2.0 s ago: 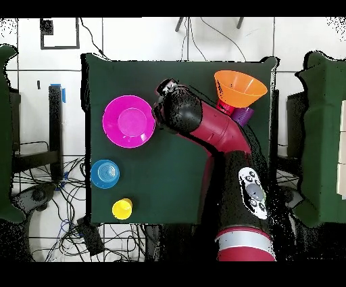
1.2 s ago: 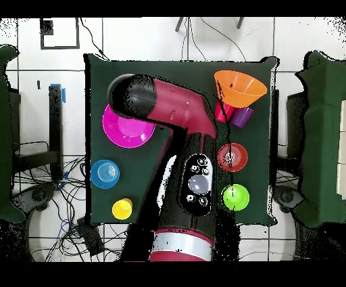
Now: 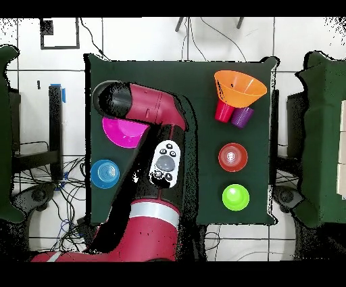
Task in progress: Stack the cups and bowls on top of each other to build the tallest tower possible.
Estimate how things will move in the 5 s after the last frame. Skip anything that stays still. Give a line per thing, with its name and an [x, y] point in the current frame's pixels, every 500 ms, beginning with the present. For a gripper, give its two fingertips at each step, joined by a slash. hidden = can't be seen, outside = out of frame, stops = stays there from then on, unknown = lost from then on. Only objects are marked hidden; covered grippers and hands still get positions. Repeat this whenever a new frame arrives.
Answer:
orange-red cup: hidden hidden [129, 124] [134, 124] stops
gripper: [136, 95]/[136, 95] [139, 98]/[141, 100] [133, 96]/[142, 103] [129, 97]/[138, 104] [131, 95]/[140, 103] [154, 87]/[163, 96] [195, 90]/[202, 100] [217, 89]/[223, 99] [212, 84]/[219, 92] [201, 85]/[209, 92] [202, 79]/[210, 86]

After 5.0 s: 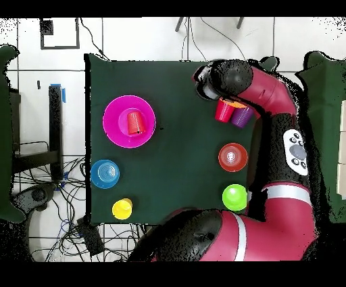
gripper: [202, 78]/[210, 85] [201, 65]/[210, 72] [200, 45]/[211, 49] [198, 49]/[209, 50] [201, 54]/[212, 55] [206, 56]/[217, 57] [207, 64]/[218, 64] [212, 74]/[223, 74] [218, 77]/[229, 76] [225, 79]/[235, 79] [220, 87]/[231, 87]

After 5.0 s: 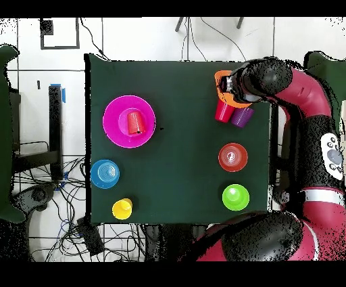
large orange bowl: [240, 89] [236, 90] [235, 92] [234, 92] [238, 98] [240, 96] [239, 85] [225, 76] [211, 76] [192, 84] [172, 94]
crimson cup: [224, 111] [225, 115] [225, 118] [225, 120] [222, 130] [221, 130] [225, 130] [228, 131] [231, 131] [231, 131] hidden
purple cup: [243, 116] [243, 116] [244, 117] [245, 117] [250, 136] [251, 142] [257, 138] [264, 128] [268, 124] hidden [264, 132]
gripper: [221, 86]/[232, 86] [212, 96]/[222, 95] [210, 98]/[220, 98] [208, 101]/[218, 100] [213, 96]/[214, 96] [217, 90]/[218, 90] [219, 81]/[219, 81] [206, 71]/[206, 71] [191, 69]/[191, 69] [170, 75]/[170, 75] [151, 85]/[151, 85]

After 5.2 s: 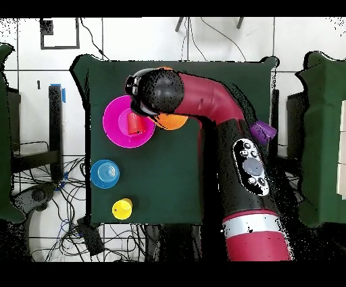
large orange bowl: [164, 99] [150, 109] [141, 113] [134, 120] [134, 122] [142, 124] [144, 126] [143, 126] [142, 126] [143, 126] [142, 122]
gripper: [147, 87]/[147, 87] [130, 94]/[130, 94] [121, 98]/[121, 98] [114, 103]/[114, 103] [116, 104]/[116, 104] [125, 107]/[125, 107] [127, 110]/[127, 110] [122, 115]/[122, 115] [121, 116]/[121, 116] [123, 113]/[123, 113] [123, 106]/[123, 106]

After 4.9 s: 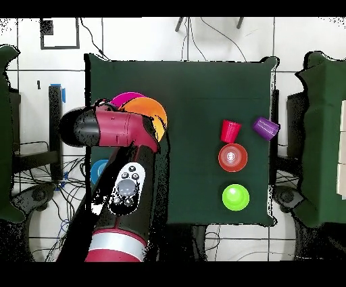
large orange bowl: [141, 123] [143, 119] [142, 119] [141, 119] [141, 119] [131, 110] [129, 109] stops
gripper: [123, 107]/[123, 107] [125, 101]/[125, 101] [124, 101]/[126, 102] [122, 99]/[132, 105] [122, 97]/[132, 103] [117, 90]/[127, 97] [106, 77]/[118, 85] [110, 71]/[121, 80] [145, 60]/[155, 71] [183, 60]/[191, 72] [206, 62]/[214, 73]

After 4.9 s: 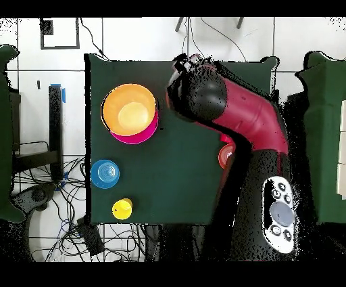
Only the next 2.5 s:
gripper: [199, 61]/[208, 73] [212, 67]/[220, 77] [198, 78]/[207, 87] [192, 87]/[201, 94] [201, 86]/[210, 94] [213, 81]/[222, 89]

